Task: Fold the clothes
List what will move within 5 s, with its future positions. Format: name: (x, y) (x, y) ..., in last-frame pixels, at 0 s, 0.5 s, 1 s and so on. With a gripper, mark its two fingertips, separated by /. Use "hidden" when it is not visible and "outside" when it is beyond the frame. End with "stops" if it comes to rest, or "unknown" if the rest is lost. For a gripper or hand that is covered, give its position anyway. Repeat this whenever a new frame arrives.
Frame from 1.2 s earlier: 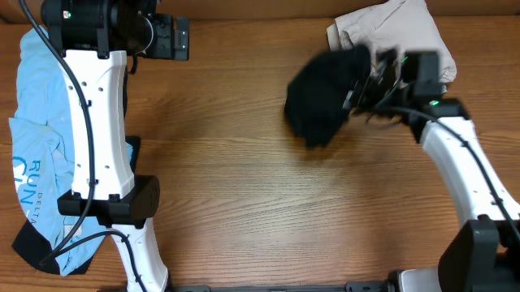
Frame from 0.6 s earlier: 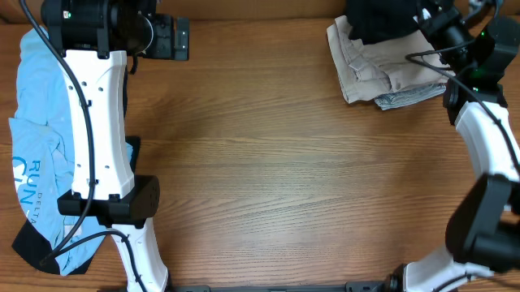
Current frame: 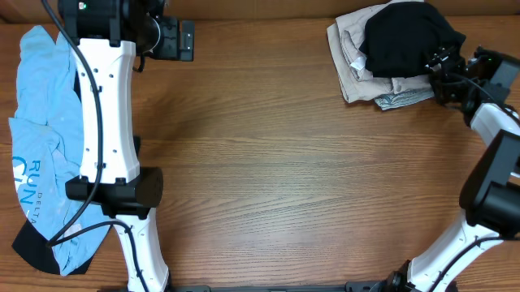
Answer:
robot's left gripper: (144, 48)/(191, 48) (147, 48)/(193, 49) (147, 48)/(193, 49) (147, 48)/(193, 49) (147, 48)/(193, 49) (147, 48)/(193, 49) (147, 48)/(193, 49) (147, 48)/(194, 49) (139, 94)/(194, 100) (121, 141)/(174, 145) (146, 161)/(192, 169)
robot's right gripper: (425, 48)/(432, 75) (442, 47)/(469, 68) (390, 99)/(442, 101) (381, 132)/(432, 132) (380, 142)/(426, 141) (369, 166)/(410, 161) stops

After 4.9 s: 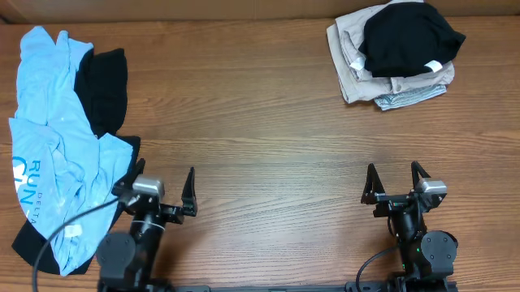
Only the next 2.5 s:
robot's left gripper: (144, 160)/(191, 168) (145, 170)/(189, 175) (139, 170)/(184, 174) stops

